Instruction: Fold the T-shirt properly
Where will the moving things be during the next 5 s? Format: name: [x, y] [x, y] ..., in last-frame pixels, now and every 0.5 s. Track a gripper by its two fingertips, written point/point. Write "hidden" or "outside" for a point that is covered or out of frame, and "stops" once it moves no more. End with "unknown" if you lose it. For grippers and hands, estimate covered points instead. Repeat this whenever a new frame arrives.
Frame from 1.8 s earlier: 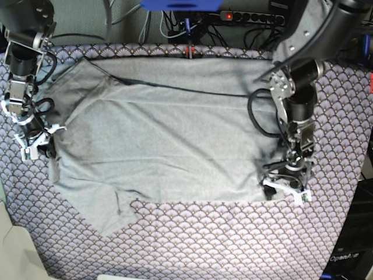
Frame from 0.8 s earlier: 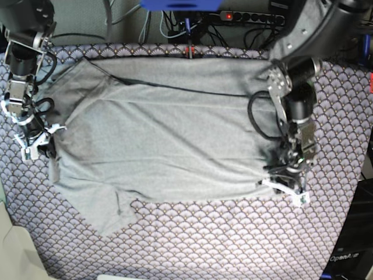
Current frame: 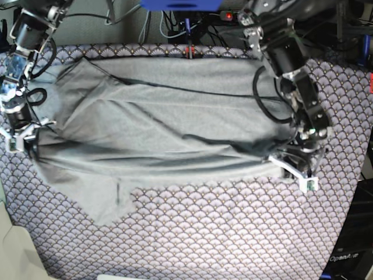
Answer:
grey T-shirt: [160, 124] [159, 109] [157, 98] [154, 94] [152, 90] [152, 88] [153, 86] [153, 85] [149, 84] stops
robot's left gripper: [284, 175]/[283, 175] [291, 153]/[290, 153] [290, 124]/[289, 124] [288, 107]/[287, 107] [288, 100]/[286, 100] [288, 100]/[287, 100] [288, 100]/[287, 99] [295, 94]/[281, 92] [291, 92]/[274, 88] [299, 91]/[282, 87] [300, 93]/[282, 89]
robot's right gripper: [35, 157]/[34, 157] [20, 135]/[18, 135] [21, 107]/[19, 107] [16, 97]/[14, 97] [12, 89]/[11, 89] [10, 77]/[9, 77] [20, 68]/[19, 68] [24, 68]/[17, 67] [6, 67]/outside [25, 56]/[18, 55] [24, 63]/[17, 61]

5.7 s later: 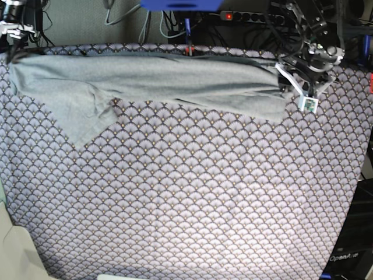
robot's left gripper: [300, 94]/[282, 90] [297, 93]/[279, 90] [297, 91]/[279, 88] [298, 92]/[280, 88] [297, 91]/[280, 87] [298, 92]/[280, 88] [296, 91]/[278, 88] [296, 91]/[278, 87] [300, 89]/[282, 86] [300, 88]/[282, 86] [310, 103]/[291, 101]
robot's right gripper: [7, 62]/outside outside [17, 114]/[3, 109] [46, 130]/[32, 128] [66, 130]/[50, 131] [64, 117]/[48, 123] [66, 128]/[51, 135] [71, 126]/[57, 132] [78, 126]/[64, 132] [74, 129]/[73, 129] [66, 128]/[65, 129]

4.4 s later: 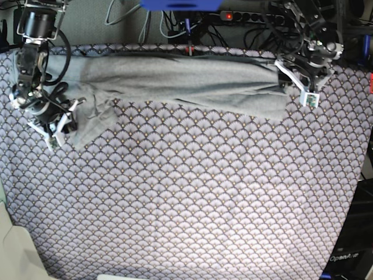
robot's left gripper: [300, 88]/[282, 86] [310, 103]/[291, 101] [310, 101]/[292, 99] [310, 100]/[291, 98] [310, 101]/[291, 98] [309, 97]/[291, 94] [313, 96]/[295, 93] stops
robot's right gripper: [76, 128]/[71, 130] [65, 130]/[64, 131] [72, 103]/[71, 103] [62, 89]/[61, 90] [66, 76]/[65, 77] [45, 113]/[31, 119] [60, 100]/[43, 109] [62, 105]/[45, 113] [63, 104]/[49, 111] [70, 108]/[57, 113] [66, 110]/[65, 110]

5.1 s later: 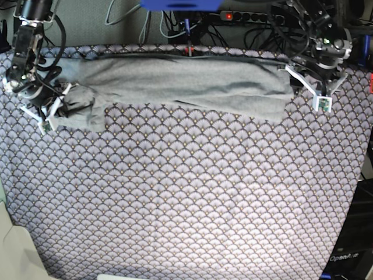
robot's right gripper: [66, 109]/[65, 110] [61, 112]/[59, 113] [64, 92]/[62, 93] [72, 72]/[70, 73] [59, 60]/[58, 61] [45, 59]/[43, 59] [43, 70]/[42, 70] [41, 66]/[40, 66] [40, 70]/[36, 72] [40, 69]/[36, 70] [38, 68]/[28, 72]

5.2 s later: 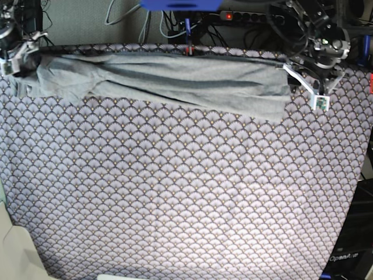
grey T-shirt: [153, 80] [153, 80] [153, 80] [153, 80] [152, 80] [152, 80] [151, 80] [150, 79] [142, 79] [133, 79] [123, 80]
robot's left gripper: [311, 94]/[293, 91] [315, 99]/[297, 96] [314, 103]/[289, 101] [301, 98]/[278, 97] [292, 94]/[270, 93] [280, 97]/[258, 95] [268, 98]/[263, 98] [270, 93]/[266, 92] [233, 99]/[228, 97] [176, 93]/[172, 89] [155, 94]/[152, 90]
robot's right gripper: [36, 67]/[17, 74] [8, 73]/outside outside stops

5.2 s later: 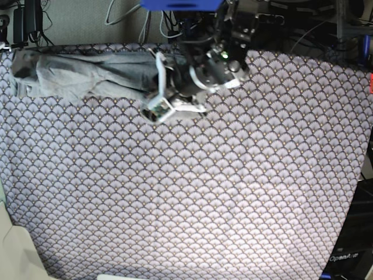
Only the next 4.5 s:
grey T-shirt: [118, 80] [113, 79] [110, 78] stops
robot's left gripper: [147, 95]/[143, 90] [136, 92]/[133, 87] [129, 81]/[126, 76] [121, 87]/[113, 70] [154, 105]/[144, 88] [165, 94]/[155, 81] [167, 98]/[157, 85] stops
robot's right gripper: outside outside outside outside outside outside outside outside [10, 84]/outside [27, 79]/[9, 80]

